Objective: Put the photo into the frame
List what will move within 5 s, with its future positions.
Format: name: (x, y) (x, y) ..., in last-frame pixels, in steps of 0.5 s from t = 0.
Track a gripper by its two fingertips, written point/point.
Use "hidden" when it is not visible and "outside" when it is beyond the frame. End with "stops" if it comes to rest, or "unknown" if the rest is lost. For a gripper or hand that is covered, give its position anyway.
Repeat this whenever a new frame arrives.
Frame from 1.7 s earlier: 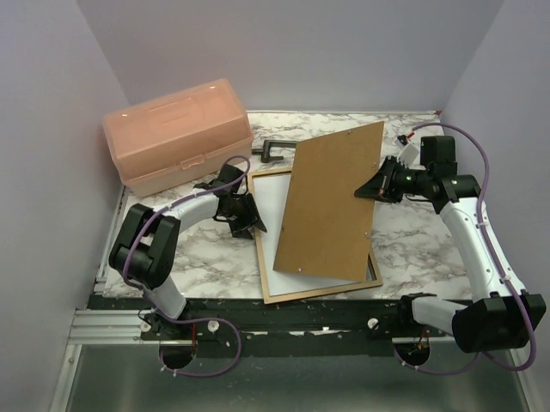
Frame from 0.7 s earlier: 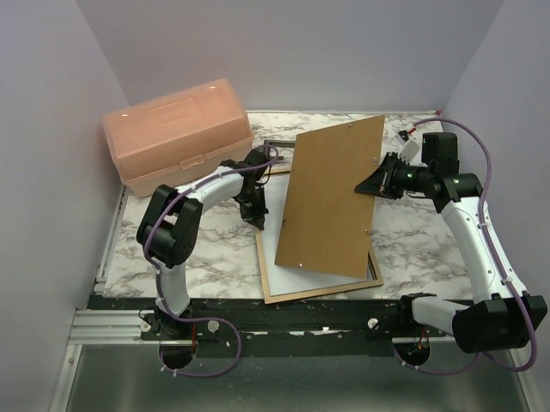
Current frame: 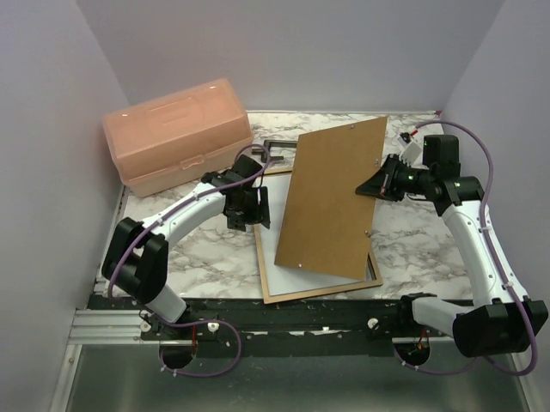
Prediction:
brown backing board: (331, 198) (334, 206) (334, 210) (331, 210) (327, 209) (319, 208) (317, 215) (316, 220) stops
robot's left gripper: (246, 229)/(268, 225) (257, 243)/(262, 242) (259, 242)/(264, 241) (260, 241)/(264, 241) (253, 237)/(274, 238) (246, 245)/(262, 242) (249, 243)/(260, 240) (253, 241)/(262, 239) (256, 240)/(262, 239) stops
robot's right gripper: (358, 190)/(359, 190) (364, 200)/(364, 200) (361, 199)/(361, 199) (359, 199)/(359, 199) (355, 197)/(355, 197) (347, 191)/(347, 192) (343, 194)/(343, 194) (343, 201)/(343, 202) (343, 204)/(344, 204) (343, 207)/(343, 207) (339, 205)/(339, 205)

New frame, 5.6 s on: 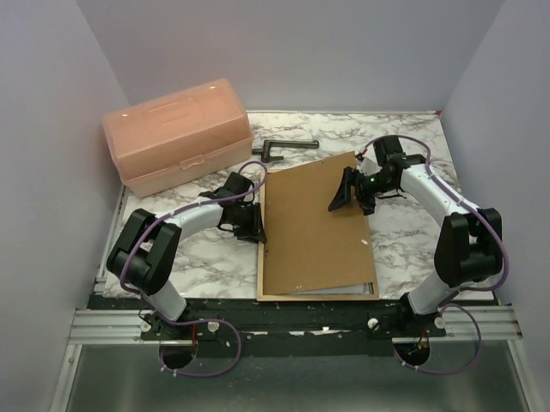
robot's left gripper: (258, 240)/(265, 239) (257, 240)/(266, 239) (255, 238)/(271, 236) (253, 237)/(269, 235) (252, 237)/(269, 235) (251, 237)/(268, 234) (253, 237)/(269, 235) (252, 247)/(268, 244) (244, 255)/(260, 252) stops
robot's right gripper: (329, 209)/(344, 216) (327, 218)/(351, 225) (329, 222)/(356, 228) (330, 220)/(357, 226) (329, 210)/(356, 217) (344, 210)/(373, 216) (346, 227)/(374, 235) (337, 233)/(364, 240) stops

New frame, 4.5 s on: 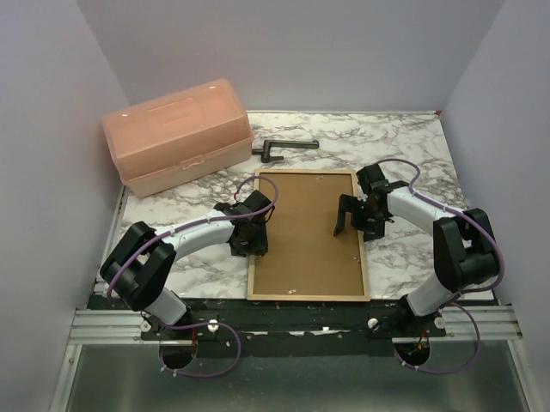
brown backing board: (308, 234) (308, 234) (308, 234) (306, 234) (294, 235) (284, 235) stops
wooden picture frame: (308, 234) (308, 234) (308, 234) (306, 234) (294, 235) (284, 235) stops
robot's left gripper: (246, 254)/(262, 253) (243, 254)/(264, 252) (251, 253)/(261, 252) (252, 252)/(256, 252) (233, 254)/(255, 248) (226, 260)/(248, 253) (226, 260)/(248, 253) (226, 260)/(248, 253) (227, 260)/(249, 255) (226, 264)/(249, 260) (229, 282)/(252, 279)
robot's right gripper: (335, 234)/(361, 240) (335, 234)/(361, 240) (335, 234)/(361, 240) (335, 234)/(361, 240) (319, 237)/(346, 240) (315, 247)/(342, 249) (325, 260)/(347, 261) (340, 260)/(340, 260) (327, 253)/(349, 253) (317, 243)/(343, 252) (318, 253)/(343, 262)

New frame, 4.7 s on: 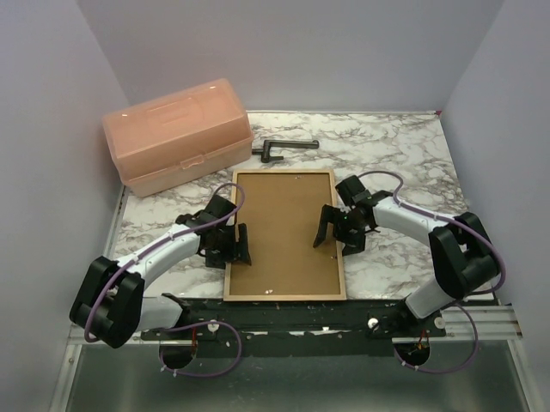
brown backing board: (284, 234) (285, 239) (286, 244) (286, 248) (283, 247) (281, 246) (281, 247) (289, 250) (293, 252) (297, 254) (297, 254)
wooden picture frame: (284, 234) (285, 239) (286, 244) (286, 248) (283, 247) (281, 246) (281, 247) (289, 250) (293, 252) (297, 254) (297, 254)
robot's left gripper: (228, 266)/(251, 262) (226, 283)/(252, 280) (220, 251)/(248, 244) (221, 245)/(248, 242) (221, 251)/(246, 247) (221, 252)/(246, 248) (218, 259)/(240, 254) (233, 265)/(254, 264) (239, 267)/(265, 264) (240, 237)/(260, 232) (237, 223)/(254, 220)
robot's right gripper: (315, 245)/(341, 254) (321, 258)/(347, 268) (322, 216)/(349, 222) (324, 212)/(345, 214) (328, 216)/(336, 217) (330, 217)/(334, 217) (317, 215)/(336, 220) (322, 222)/(341, 228) (329, 227)/(351, 234) stops

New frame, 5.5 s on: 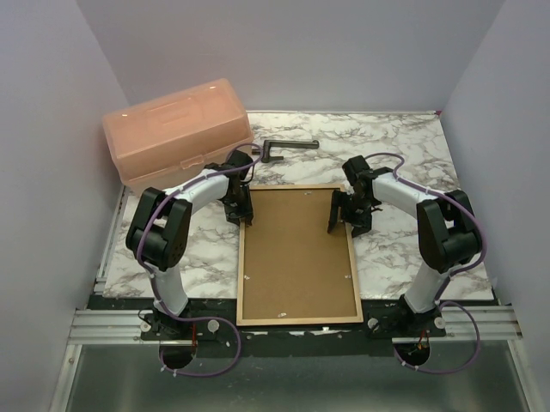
brown backing board: (297, 254) (297, 254) (297, 254) (297, 252) (295, 243) (295, 244) (295, 245) (292, 245) (289, 244) (288, 239) (289, 235)
wooden picture frame: (297, 254) (297, 254) (297, 254) (297, 252) (295, 243) (295, 244) (295, 245) (292, 245) (289, 244) (288, 239) (289, 235)
robot's left gripper: (241, 224)/(249, 222) (243, 223)/(244, 223) (228, 231)/(251, 227) (239, 266)/(259, 259) (255, 285)/(276, 281) (278, 294)/(304, 291) (291, 272)/(314, 267) (259, 228)/(279, 219) (231, 226)/(257, 219) (219, 226)/(246, 220) (200, 228)/(229, 220)
robot's right gripper: (329, 230)/(351, 236) (329, 230)/(351, 236) (330, 230)/(355, 237) (325, 235)/(350, 244) (309, 201)/(332, 207) (296, 194)/(321, 199) (318, 201)/(346, 209) (347, 245)/(373, 256) (353, 250)/(368, 257) (362, 240)/(370, 242) (357, 220)/(369, 223)

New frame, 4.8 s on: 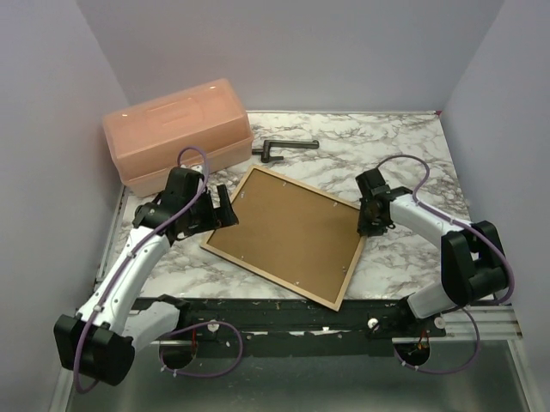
robot's left gripper: (207, 226)/(236, 220) (201, 224)/(230, 216) (204, 231)/(231, 224) (211, 249)/(238, 243) (218, 270)/(245, 263) (214, 278)/(243, 269) (210, 261)/(240, 252) (212, 259)/(242, 251) (214, 259)/(244, 251) (211, 257)/(240, 248) (204, 255)/(234, 246)
robot's right gripper: (362, 233)/(369, 234) (347, 221)/(369, 229) (339, 238)/(361, 248) (338, 221)/(360, 229) (339, 220)/(363, 227) (335, 221)/(359, 228) (335, 230)/(361, 237) (342, 251)/(362, 254) (351, 251)/(364, 252) (356, 250)/(363, 250) (339, 236)/(365, 243)

